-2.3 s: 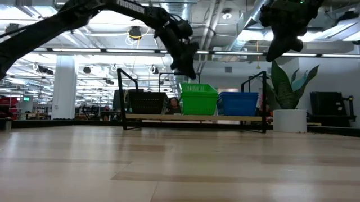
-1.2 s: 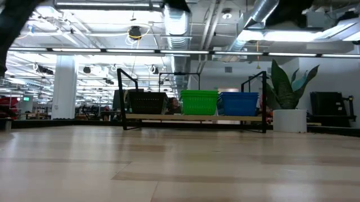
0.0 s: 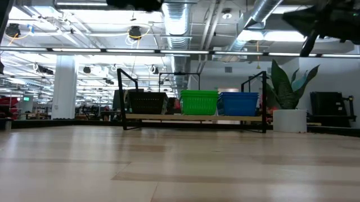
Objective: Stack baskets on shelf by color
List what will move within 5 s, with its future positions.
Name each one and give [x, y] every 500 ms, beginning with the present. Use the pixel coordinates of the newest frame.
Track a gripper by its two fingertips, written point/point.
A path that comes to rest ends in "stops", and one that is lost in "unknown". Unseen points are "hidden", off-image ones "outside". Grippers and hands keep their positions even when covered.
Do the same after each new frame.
robot's left gripper: outside outside outside outside outside [107, 28]/[107, 27] [101, 52]/[101, 52] [98, 62]/[98, 61] [93, 54]/[94, 53] [84, 65]/[84, 65] [89, 55]/[89, 54]
robot's right gripper: [287, 12]/[285, 16] [280, 33]/[279, 37] [284, 27]/[282, 31] [286, 23]/[283, 27] [286, 23]/[284, 27] [287, 23]/[285, 26] [283, 28]/[281, 32] [285, 24]/[283, 28] [281, 43]/[279, 46] [283, 48]/[281, 52] [307, 11]/[302, 15]

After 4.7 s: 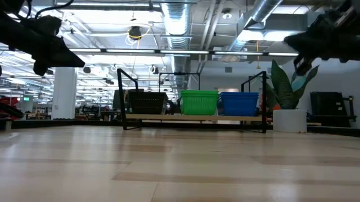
robot's left gripper: [85, 66]/[85, 66] [93, 60]/[93, 59] [92, 60]/[92, 59] stops
robot's right gripper: [288, 35]/[285, 38] [311, 25]/[305, 28] [304, 23]/[298, 28] [305, 36]/[299, 39] stops

